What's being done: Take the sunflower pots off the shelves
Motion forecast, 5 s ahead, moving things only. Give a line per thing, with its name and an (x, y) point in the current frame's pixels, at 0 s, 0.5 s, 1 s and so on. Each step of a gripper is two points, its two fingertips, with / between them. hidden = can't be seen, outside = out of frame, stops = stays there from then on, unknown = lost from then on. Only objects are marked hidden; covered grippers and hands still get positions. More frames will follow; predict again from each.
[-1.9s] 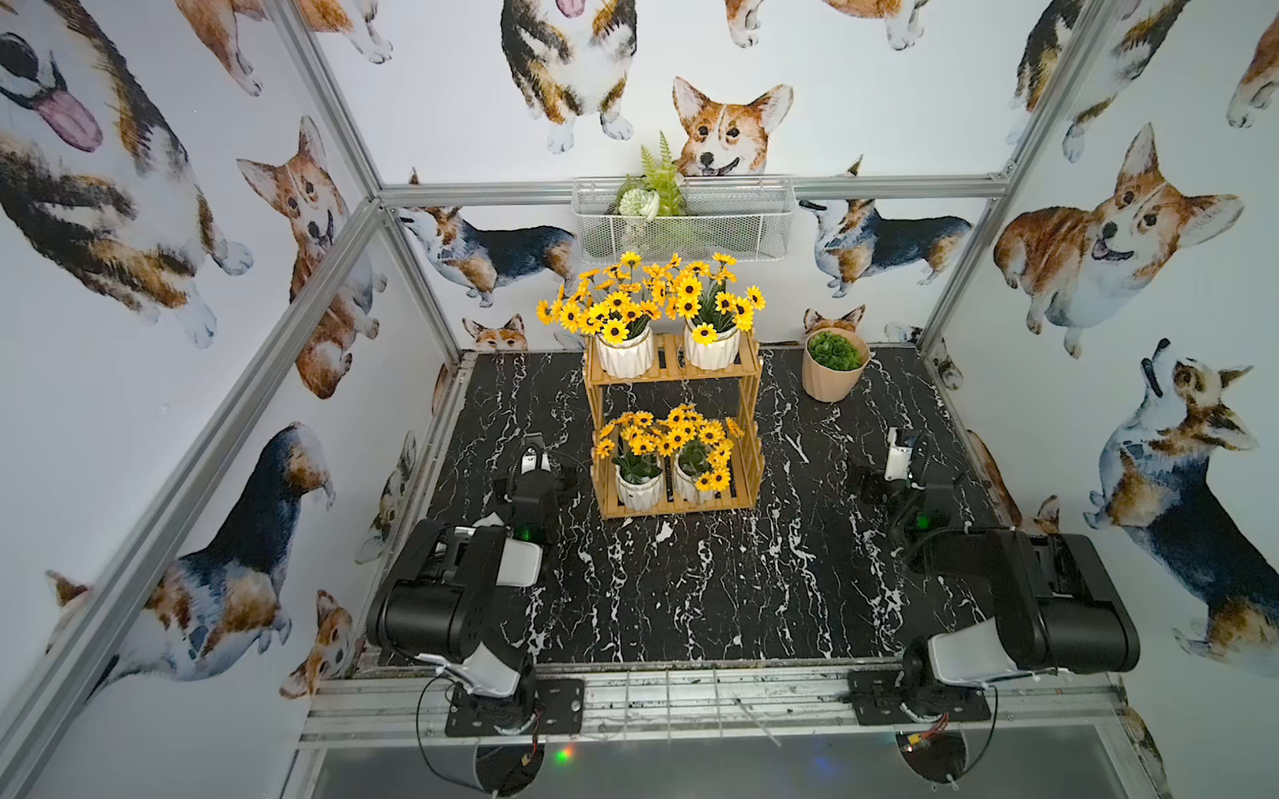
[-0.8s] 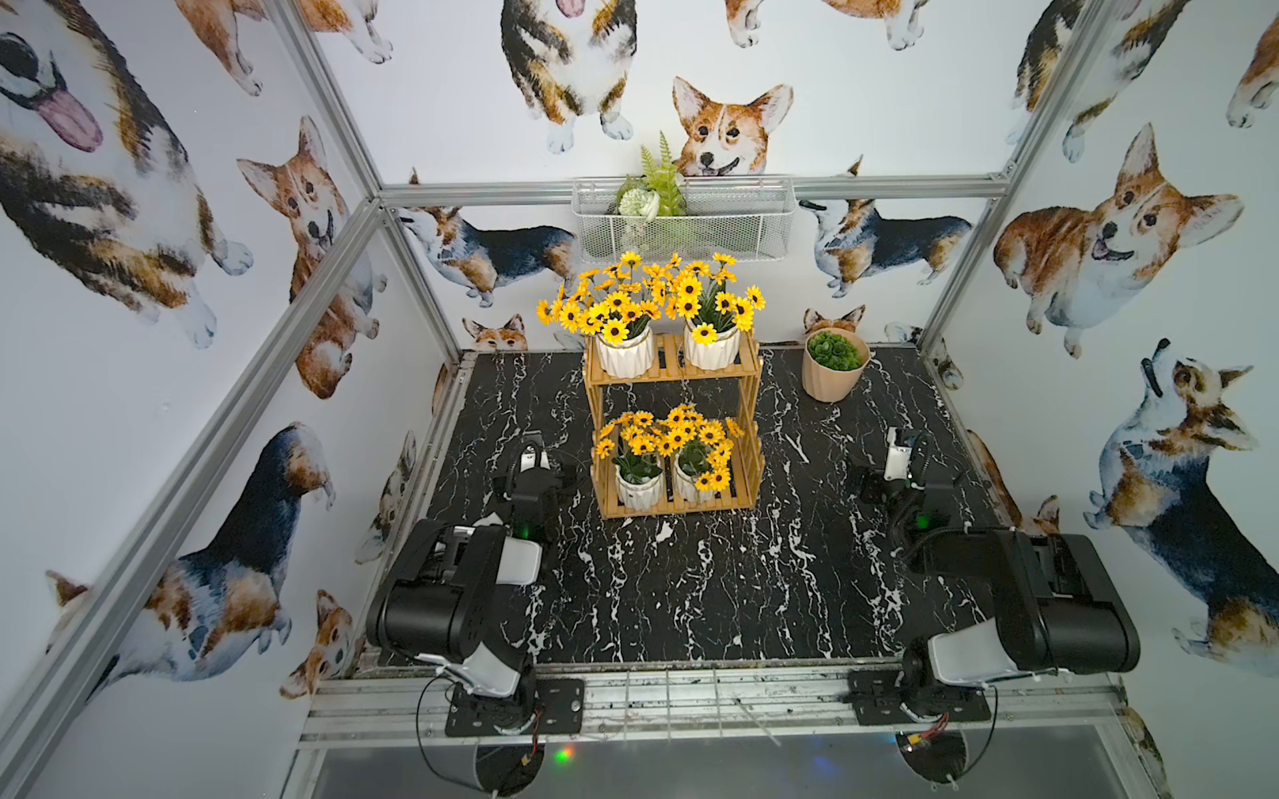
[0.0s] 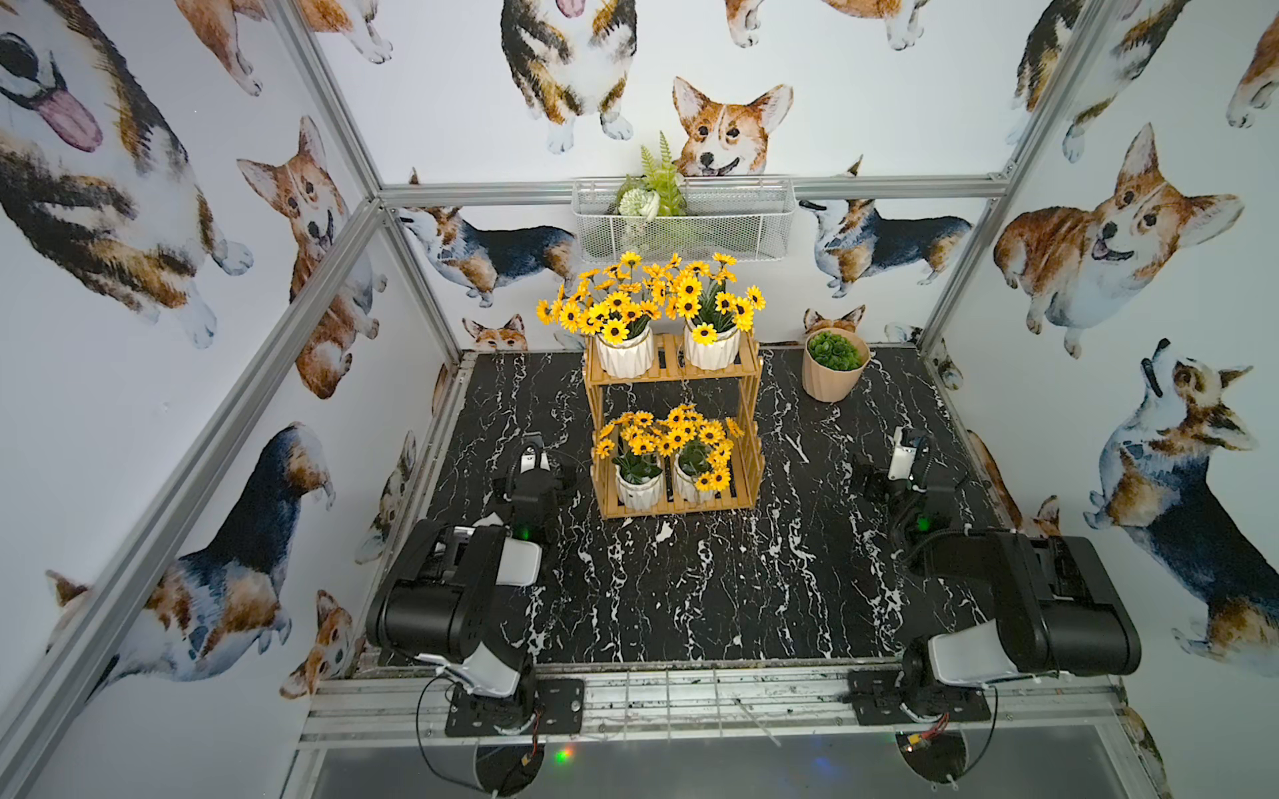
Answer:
left gripper: (536, 457)/(544, 457) (536, 457)/(544, 457) (521, 432)/(530, 432) (502, 410)/(515, 413) (514, 413)/(528, 417) (523, 417)/(536, 422) stops
right gripper: (873, 465)/(883, 461) (873, 465)/(883, 461) (875, 434)/(887, 428) (839, 431)/(849, 415) (794, 441)/(799, 418) (765, 445)/(769, 422) (753, 447)/(756, 425) (751, 445)/(753, 429) (757, 441)/(759, 433) (767, 450)/(769, 442) (768, 455)/(770, 447)

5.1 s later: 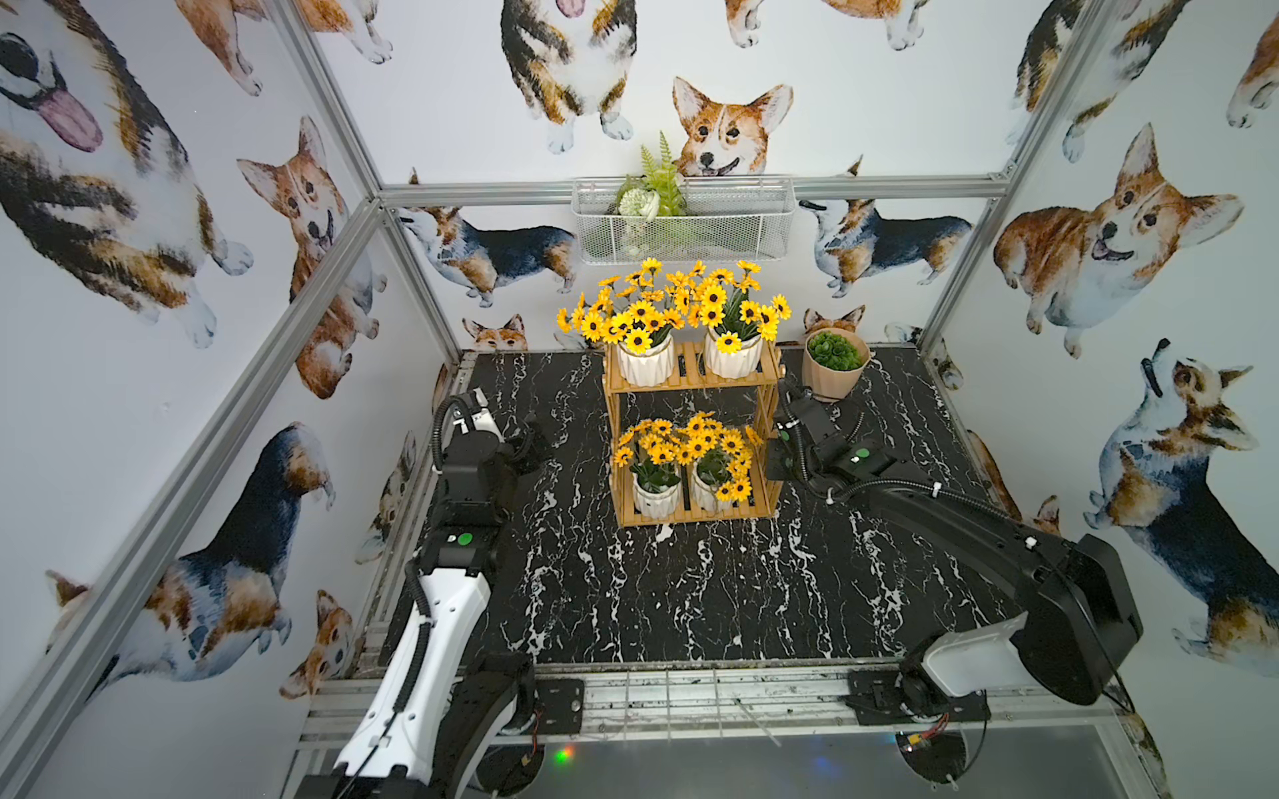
left gripper: (528, 421)/(540, 427) (528, 423)/(540, 429) (528, 422)/(540, 428) (524, 400)/(543, 415) (522, 368)/(545, 395) (528, 333)/(534, 383) stops
right gripper: (767, 455)/(769, 447) (765, 461)/(767, 453) (763, 461)/(766, 442) (785, 454)/(787, 427) (793, 403)/(804, 375) (774, 379)/(780, 345) (751, 371)/(765, 341) (741, 369)/(755, 337) (731, 364)/(747, 336) (723, 361)/(739, 334) (718, 360)/(734, 334)

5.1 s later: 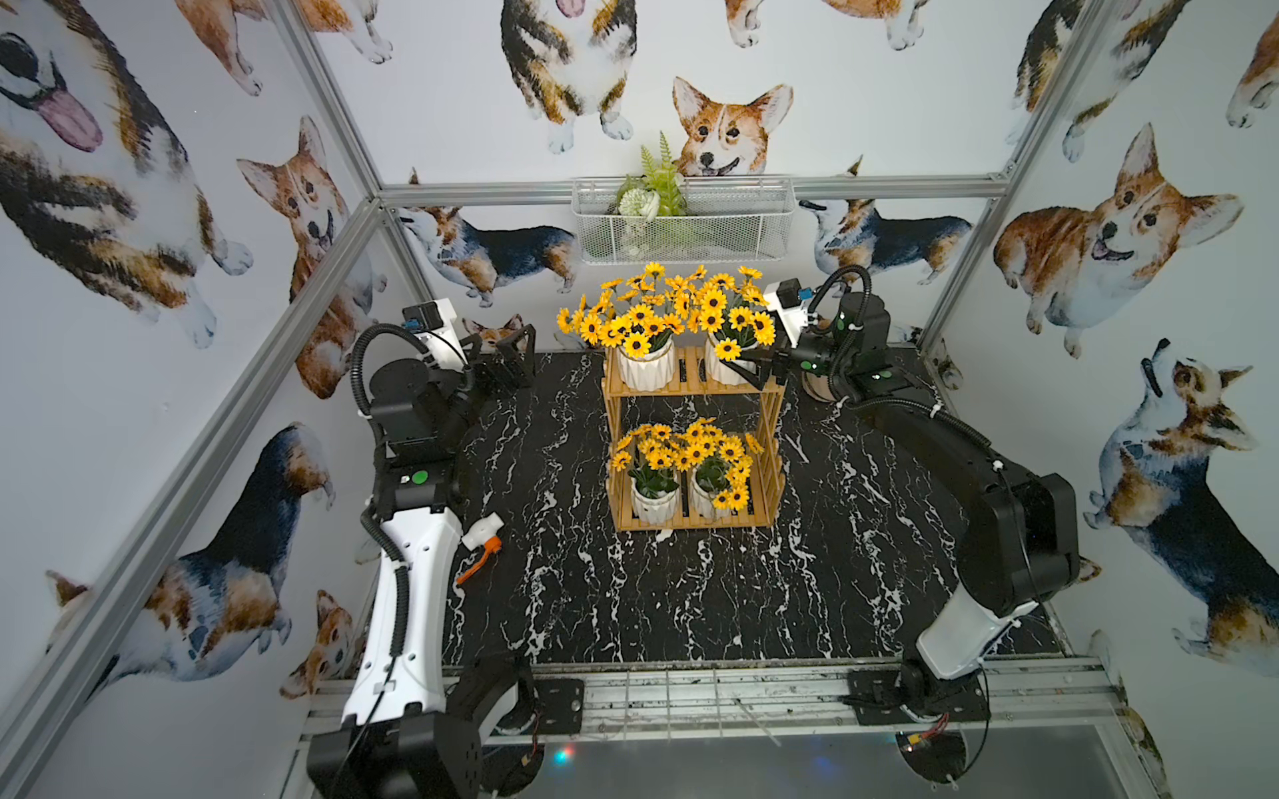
white sunflower pot: (733, 332) (733, 330) (733, 330) (733, 330) (739, 330) (749, 325) (762, 329) (773, 334) (779, 334) (774, 353) (735, 411)
right gripper: (717, 360)/(733, 334) (714, 358)/(730, 334) (713, 358)/(729, 336) (713, 358)/(729, 336) (719, 358)/(735, 336) (729, 358)/(745, 334) (742, 363)/(758, 339) (753, 370)/(769, 346) (759, 372)/(775, 348) (757, 394)/(772, 369) (724, 455)/(737, 429)

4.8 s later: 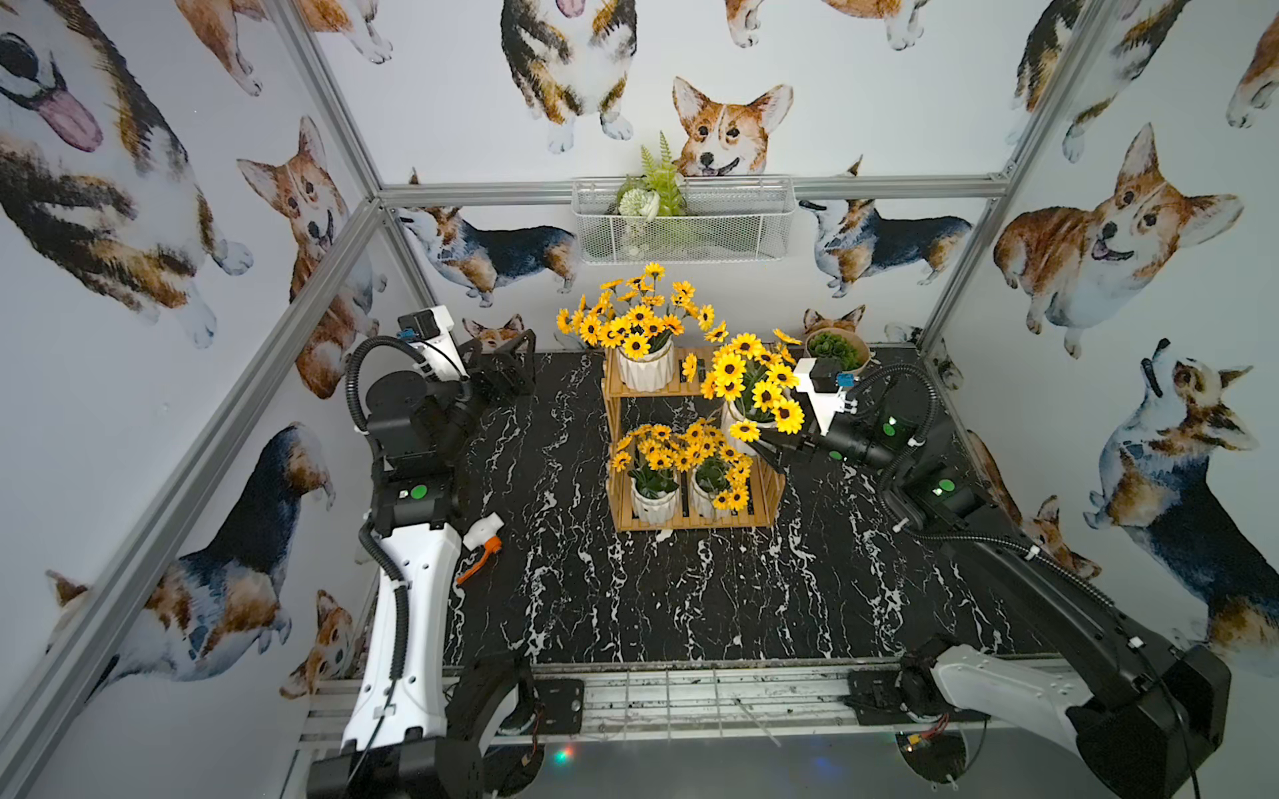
white sunflower pot: (751, 392) (703, 451) (655, 495) (623, 519) (596, 537) (581, 544) (573, 550) (570, 553) (572, 557) stops
right gripper: (739, 435)/(753, 409) (693, 495)/(705, 469) (648, 534)/(659, 506) (619, 555)/(627, 527) (595, 571)/(601, 543) (580, 580)/(586, 552) (573, 584)/(579, 557) (572, 587)/(578, 559) (576, 590)/(580, 561) stops

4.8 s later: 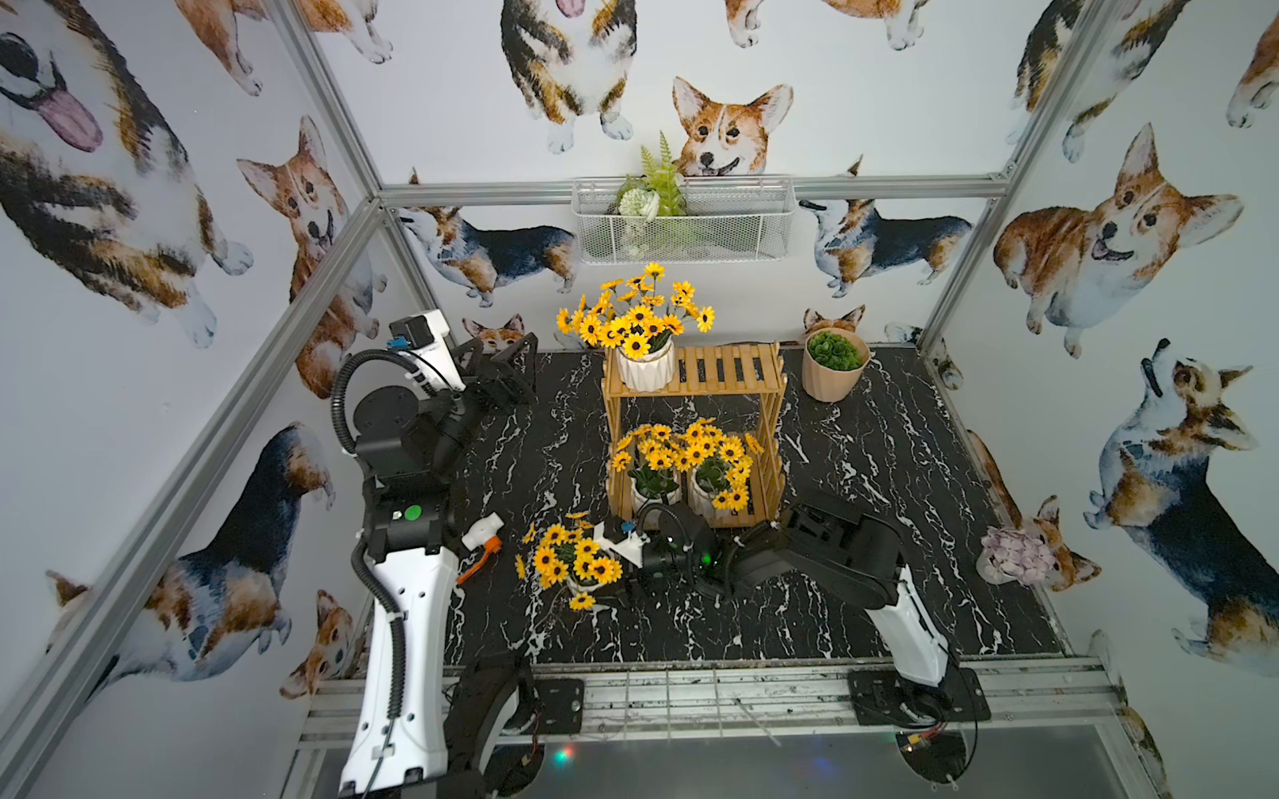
left gripper: (534, 336)/(532, 398) (534, 336)/(532, 398) (534, 336)/(532, 398) (534, 336)/(532, 398) (533, 336)/(531, 398) (531, 337)/(530, 398) (540, 342)/(537, 400) (566, 354)/(559, 406) (595, 364)/(596, 403) (619, 363)/(635, 388) (625, 354)/(645, 383)
right gripper: (580, 593)/(583, 563) (581, 594)/(585, 563) (586, 599)/(587, 562) (598, 606)/(591, 559) (606, 608)/(598, 559) (624, 603)/(614, 557) (646, 582)/(638, 539) (684, 503)/(694, 476) (725, 426)/(749, 432) (745, 401)/(771, 433) (748, 397)/(780, 429)

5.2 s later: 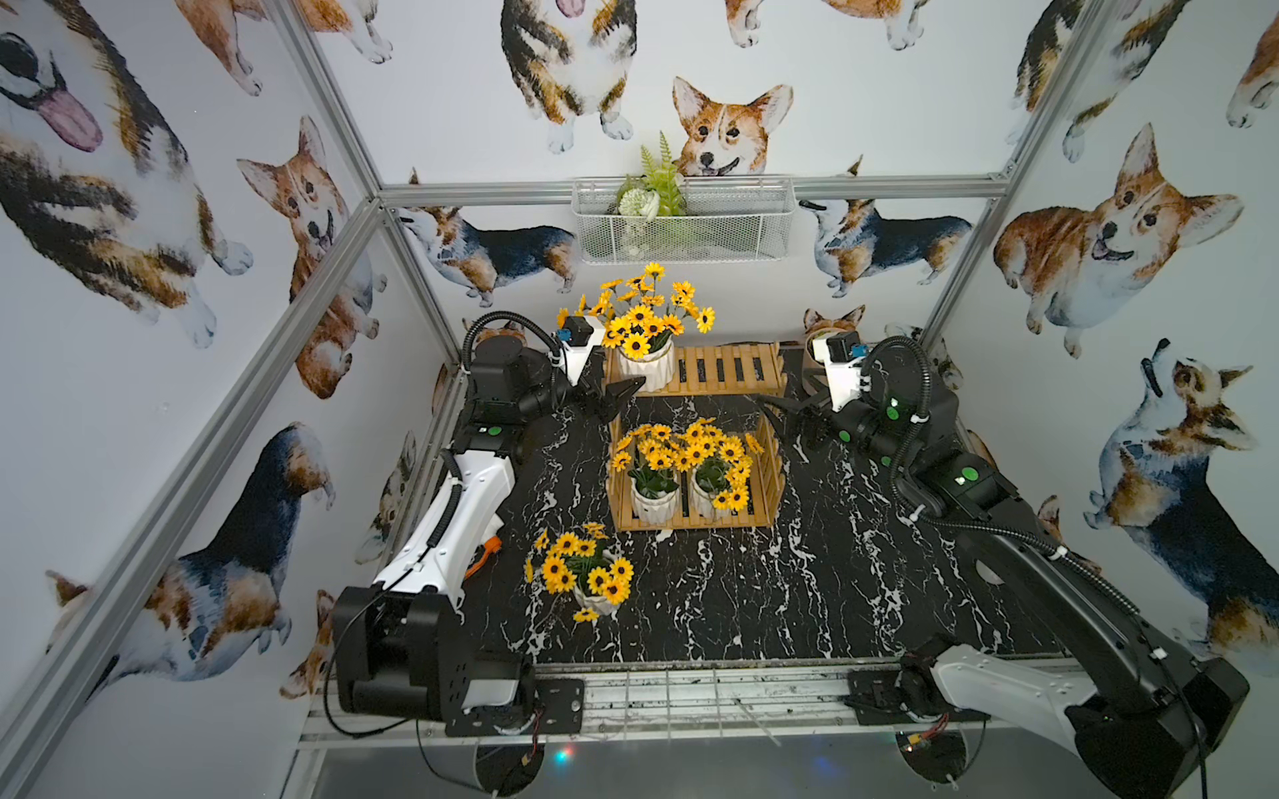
left gripper: (626, 352)/(647, 380) (629, 346)/(651, 372) (633, 342)/(655, 368) (638, 342)/(660, 368) (643, 341)/(665, 367) (647, 340)/(669, 366) (655, 338)/(675, 363) stops

